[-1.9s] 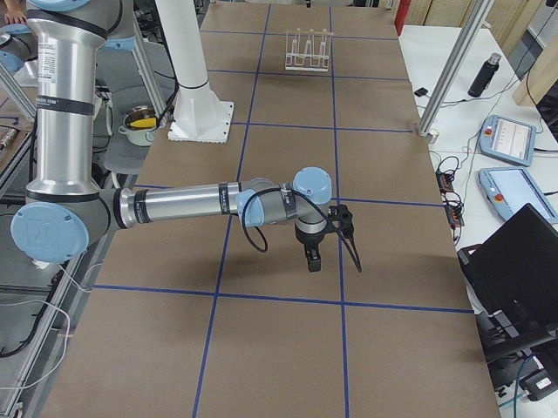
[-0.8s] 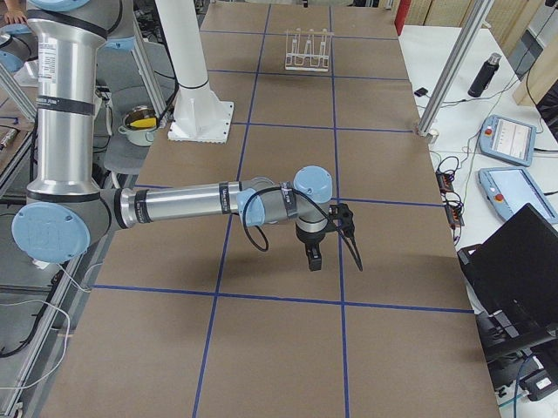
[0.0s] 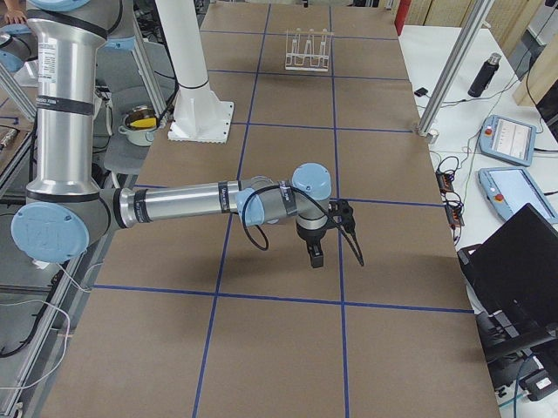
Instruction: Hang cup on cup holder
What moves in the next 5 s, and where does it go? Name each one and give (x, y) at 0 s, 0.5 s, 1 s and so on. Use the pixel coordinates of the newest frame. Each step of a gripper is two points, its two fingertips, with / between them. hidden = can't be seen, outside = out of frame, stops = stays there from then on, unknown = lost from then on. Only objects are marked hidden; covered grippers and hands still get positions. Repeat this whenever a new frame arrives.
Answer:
robot's left gripper: (311, 2)/(308, 10) (311, 2)/(309, 9) (311, 2)/(308, 10) (310, 3)/(308, 11) (310, 3)/(308, 11) (310, 3)/(308, 11) (310, 3)/(308, 10) (310, 3)/(308, 10) (315, 1)/(313, 7) (325, 7)/(327, 9) (328, 14)/(332, 10)
robot's right gripper: (307, 236)/(315, 263) (304, 234)/(311, 261) (304, 213)/(308, 239) (293, 199)/(298, 223) (273, 201)/(280, 222) (270, 204)/(278, 223) (272, 209)/(276, 221) (273, 209)/(273, 210) (280, 187)/(281, 188) (299, 143)/(299, 144) (302, 112)/(302, 113)

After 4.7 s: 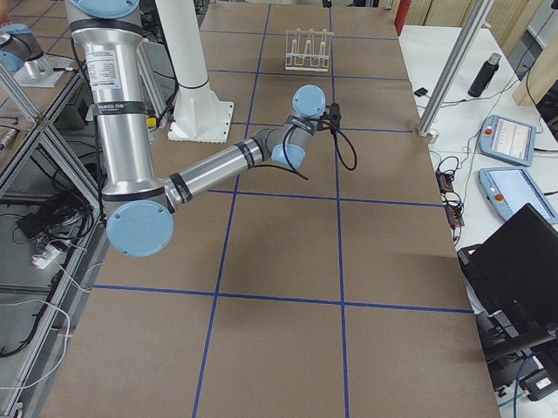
robot's left gripper: (327, 10)/(331, 10) (326, 18)/(330, 12) (317, 37)/(323, 29) (309, 48)/(315, 41) (308, 51)/(316, 40) (296, 54)/(303, 35) (293, 51)/(300, 30) (294, 47)/(302, 25) (293, 46)/(303, 25) (290, 48)/(300, 27) (290, 51)/(300, 30)
robot's right gripper: (301, 131)/(301, 132) (299, 107)/(299, 108) (293, 88)/(293, 90) (293, 72)/(293, 74) (293, 69)/(292, 70) (294, 61)/(294, 62) (292, 56)/(292, 57) (289, 53)/(288, 54) stops

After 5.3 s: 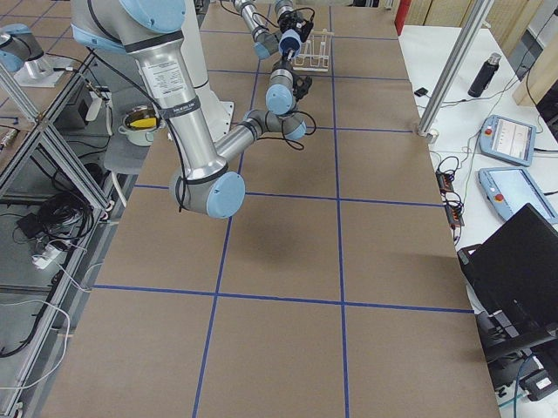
light blue cup: (290, 43) (301, 42) (312, 41) (324, 37) (339, 26) (346, 20) (337, 22) (329, 25) (326, 33) (324, 40) (323, 47)
robot's left gripper: (290, 51)/(299, 32) (290, 49)/(298, 32) (295, 48)/(303, 32) (327, 40)/(333, 26) (347, 21)/(350, 13) (349, 16)/(351, 16) (338, 15)/(338, 19) (332, 21)/(332, 28) (331, 28)/(330, 35) (329, 34)/(328, 41) (329, 39)/(328, 46)
robot's right gripper: (285, 53)/(285, 54) (288, 51)/(286, 55) (296, 47)/(288, 66) (299, 78)/(296, 101) (312, 125)/(316, 150) (325, 174)/(332, 198) (336, 198)/(347, 221) (338, 203)/(348, 227) (334, 208)/(345, 232) stops

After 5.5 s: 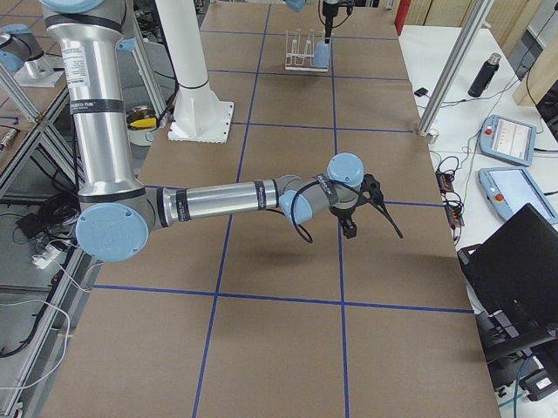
robot's left gripper: (329, 36)/(328, 45) (328, 20)/(326, 29) (331, 3)/(327, 12) (323, 2)/(320, 10) (319, 3)/(315, 10) (317, 5)/(315, 11) (317, 4)/(314, 11) (316, 3)/(313, 10) (317, 1)/(313, 8) outside outside
robot's right gripper: (335, 208)/(346, 232) (335, 206)/(345, 231) (328, 208)/(338, 234) (318, 217)/(327, 243) (315, 221)/(323, 247) (316, 219)/(324, 246) (316, 222)/(324, 249) (316, 222)/(324, 249) (316, 221)/(324, 247) (316, 220)/(324, 247) (317, 216)/(325, 243)

